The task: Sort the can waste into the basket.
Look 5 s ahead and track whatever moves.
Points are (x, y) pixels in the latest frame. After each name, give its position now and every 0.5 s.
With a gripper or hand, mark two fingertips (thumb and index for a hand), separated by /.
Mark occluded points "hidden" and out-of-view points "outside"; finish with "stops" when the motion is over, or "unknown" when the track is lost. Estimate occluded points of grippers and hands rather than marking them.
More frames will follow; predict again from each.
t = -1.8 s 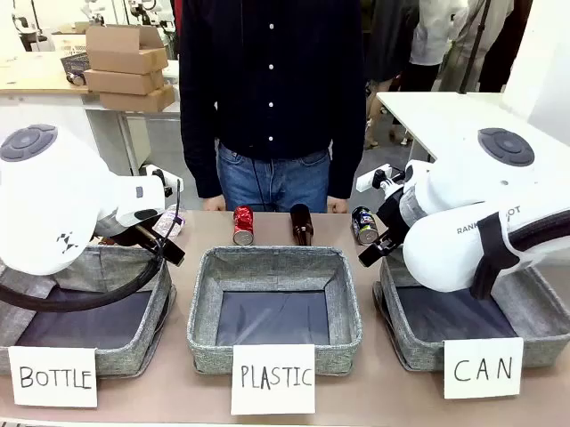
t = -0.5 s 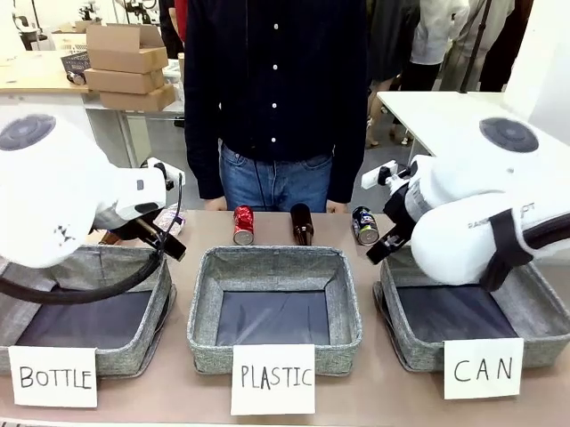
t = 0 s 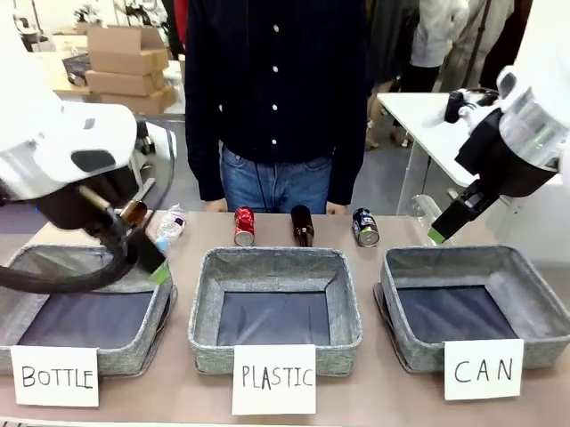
plastic bottle with blue cap: (169, 226) (169, 226) (169, 226) (169, 226) (170, 226) (193, 198) hidden hidden (272, 287) (264, 314) (262, 315)
hand on the left: (226, 213)/(218, 221) (224, 212)/(216, 220) (224, 212)/(216, 220) (221, 194)/(214, 201) (201, 205)/(179, 209) (209, 198)/(175, 199) (252, 0)/(235, 0) (262, 141)/(249, 156) (269, 253)/(259, 278) (251, 234)/(242, 254) (216, 201)/(206, 208)
robot's left gripper: (160, 276)/(122, 249) (150, 284)/(120, 257) (80, 207)/(99, 211) outside/(25, 140) outside/(18, 143) stops
robot's right gripper: (468, 206)/(433, 234) (460, 214)/(425, 235) (473, 228)/(465, 206) (519, 189)/(536, 137) (520, 193)/(537, 141) (499, 198)/(492, 156) (452, 183)/(411, 173) (452, 183)/(410, 174) (401, 195)/(366, 194) (377, 225)/(345, 222) (381, 231)/(349, 229)

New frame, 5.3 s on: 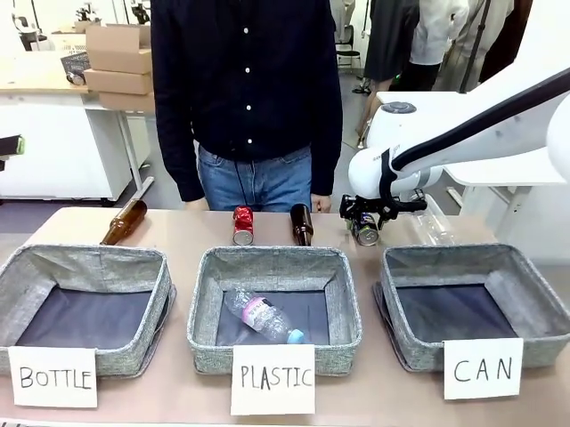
amber glass bottle: (123, 222) (123, 222) (123, 222) hidden hidden hidden hidden (88, 305) (79, 311) (71, 315) (71, 315)
black can: (364, 226) (364, 226) (369, 227) (402, 229) (443, 231) (484, 234) (474, 262) (463, 290) (462, 295) stops
hand on the left: (208, 212)/(199, 220) (208, 212)/(199, 220) (200, 187)/(191, 193) (213, 130)/(202, 134) (231, 65)/(218, 67) (248, 0)/(233, 0) (178, 132)/(157, 143) (108, 264)/(81, 285) (149, 223)/(134, 239) (194, 180)/(188, 189) (203, 198)/(196, 206)
hand on the right: (313, 210)/(321, 215) (315, 211)/(322, 216) (323, 212)/(330, 218) (325, 212)/(333, 219) (327, 212)/(334, 219) (329, 213)/(336, 219) (328, 211)/(335, 216) (327, 210)/(334, 214) (323, 210)/(330, 216) (320, 211)/(327, 217) (318, 210)/(325, 215)
robot's right gripper: (373, 229)/(354, 227) (370, 230)/(355, 229) (373, 234)/(359, 233) (395, 207)/(380, 206) (476, 226)/(460, 225) (478, 243)/(463, 243) (483, 242)/(458, 242) (486, 235)/(452, 235) (460, 207)/(441, 183) (467, 182)/(466, 137) (464, 186)/(458, 145)

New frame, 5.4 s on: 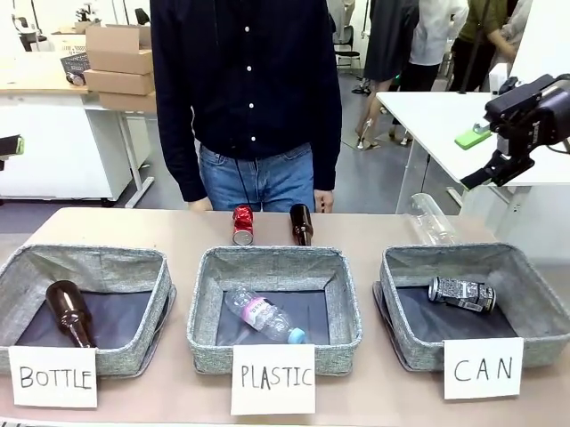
plastic bottle with blue cap: (263, 315) (263, 315) (263, 315) (263, 315) (263, 315) (263, 315) (260, 314) (246, 312) (232, 309) stops
red can: (243, 225) (243, 225) (243, 225) (243, 225) (243, 225) (243, 225) (243, 225) (242, 225) (241, 225) (239, 221) (238, 204)
clear unlabeled plastic bottle: (431, 222) (431, 222) (431, 222) (404, 210) (347, 148) hidden (291, 51) (285, 170) (279, 290) (281, 310) (283, 309)
hand on the left: (211, 212)/(202, 220) (217, 212)/(209, 220) (226, 210)/(218, 219) (226, 210)/(218, 219) (226, 210)/(217, 219) (226, 210)/(218, 219) (225, 210)/(217, 219) (224, 210)/(216, 219) (222, 210)/(214, 219) (215, 211)/(207, 219) (207, 213)/(199, 221)
hand on the right: (317, 210)/(324, 214) (322, 211)/(329, 215) (395, 179)/(424, 180) (377, 190)/(412, 195) (320, 121)/(346, 137) (293, 3)/(306, 6) (280, 36)/(296, 56) (283, 148)/(304, 177) (285, 259)/(312, 299) (314, 210)/(328, 227) (322, 210)/(329, 213)
robot's left gripper: outside/(19, 142) (17, 112)/(55, 145) (168, 156)/(145, 177) (171, 150)/(149, 173) (235, 179)/(206, 195) (245, 205)/(216, 221) (256, 221)/(228, 234) (259, 225)/(236, 235) (254, 230)/(240, 235) (250, 232)/(244, 234) (248, 216)/(248, 216)

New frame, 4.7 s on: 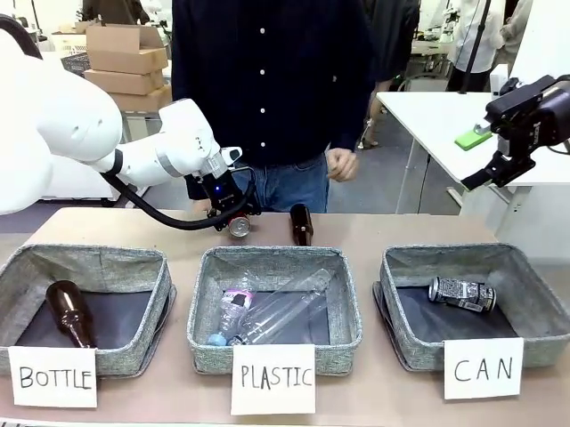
red can: (239, 219) (217, 201) (174, 204) (169, 212) (297, 218) (403, 257) (438, 272) (458, 279) (461, 296) (456, 314) (458, 312)
hand on the right: (328, 174)/(336, 179) (318, 210)/(325, 214) (313, 210)/(320, 214) (316, 210)/(323, 214) (309, 196)/(321, 205) (289, 220)/(313, 233) (287, 144)/(308, 153) (290, 41)/(305, 44) (291, 0)/(304, 0) (291, 0)/(304, 0) outside
robot's left gripper: (247, 231)/(246, 231) (247, 203)/(247, 203) (186, 226)/(186, 226) (191, 233)/(191, 233) (312, 236)/(312, 236) (408, 284)/(408, 284) (481, 312)/(481, 312) (479, 317)/(474, 306) (475, 309)/(467, 293) (471, 308)/(455, 284) (434, 282)/(413, 264)
robot's right gripper: (465, 187)/(459, 146) (466, 186)/(459, 146) (466, 186)/(460, 146) (467, 186)/(461, 146) outside outside outside stops

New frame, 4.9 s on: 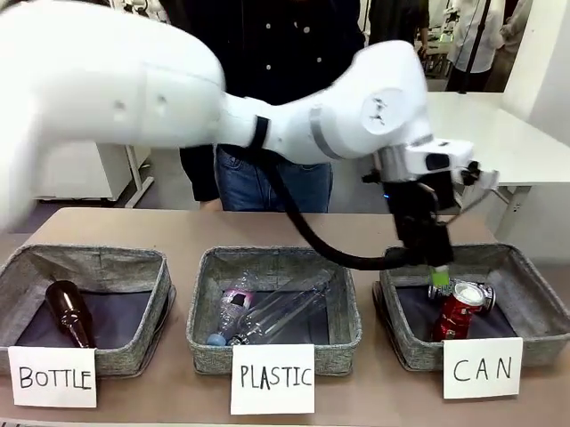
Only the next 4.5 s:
hand on the left: (221, 212)/(213, 221) (221, 212)/(213, 220) (221, 211)/(213, 220) (236, 105)/(228, 110) (252, 0)/(242, 0) (210, 108)/(189, 116) (168, 215)/(137, 231) (140, 295)/(102, 316) (165, 261)/(140, 277) (191, 227)/(177, 237)
hand on the right: outside outside outside outside (289, 0)/(301, 0) (299, 73)/(309, 75) (310, 146)/(316, 151) (319, 205)/(323, 211) stops
robot's left gripper: (450, 288)/(429, 268) (356, 304)/(334, 291) (274, 219)/(256, 232) (75, 116)/(94, 165) (43, 81)/(69, 138) (53, 88)/(76, 143) stops
robot's right gripper: outside outside outside (521, 195)/(511, 149) (434, 207)/(426, 136) (435, 215)/(427, 146) stops

